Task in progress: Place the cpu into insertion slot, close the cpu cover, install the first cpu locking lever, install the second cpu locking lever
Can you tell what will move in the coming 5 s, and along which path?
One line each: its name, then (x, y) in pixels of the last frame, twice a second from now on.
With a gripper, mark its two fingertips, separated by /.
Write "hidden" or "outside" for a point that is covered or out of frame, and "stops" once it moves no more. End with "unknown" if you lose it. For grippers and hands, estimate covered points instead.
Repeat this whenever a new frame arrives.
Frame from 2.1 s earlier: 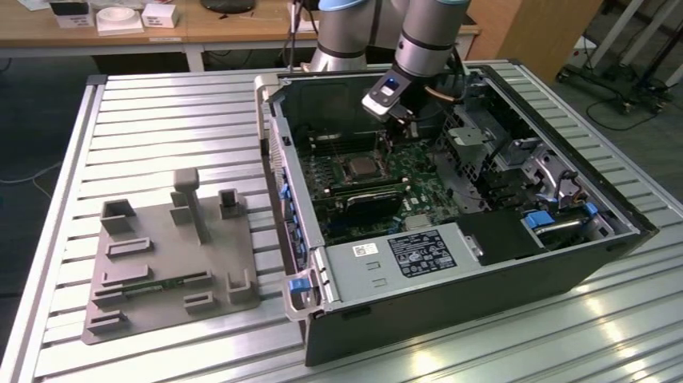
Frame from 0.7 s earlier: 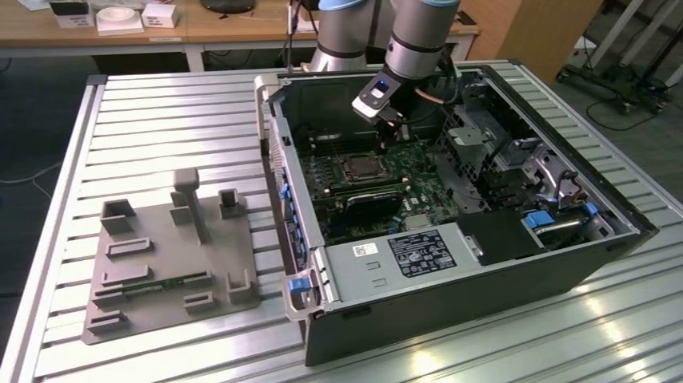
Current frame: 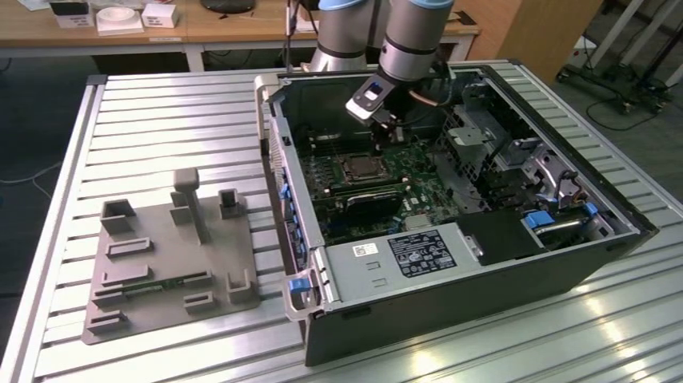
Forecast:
metal cpu locking lever: (376, 145) (375, 145) (374, 145) (371, 146) (369, 146) (366, 147) (364, 148) (362, 151) stops
gripper: (376, 158)/(376, 158) (374, 159)/(374, 159) (374, 159)/(374, 159) (374, 159)/(374, 159) (368, 160)/(368, 160) (362, 161)/(362, 161) (357, 163)/(357, 163) (353, 165)/(353, 165) stops

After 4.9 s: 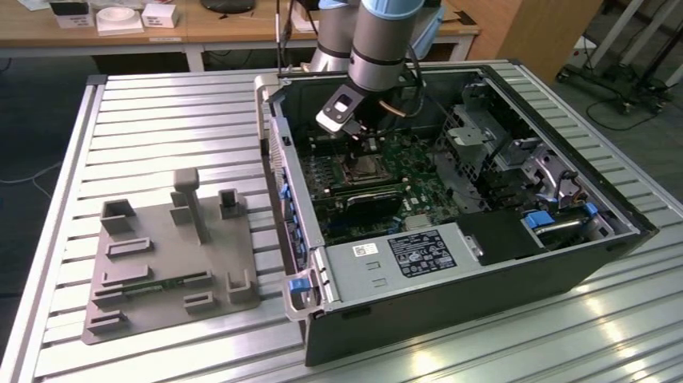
gripper: (352, 166)/(352, 166) (354, 166)/(354, 166) (359, 165)/(359, 165) (362, 165)/(362, 165) (363, 165)/(362, 164) (363, 165)/(363, 164) (363, 163)/(363, 163) (364, 159)/(364, 159) stops

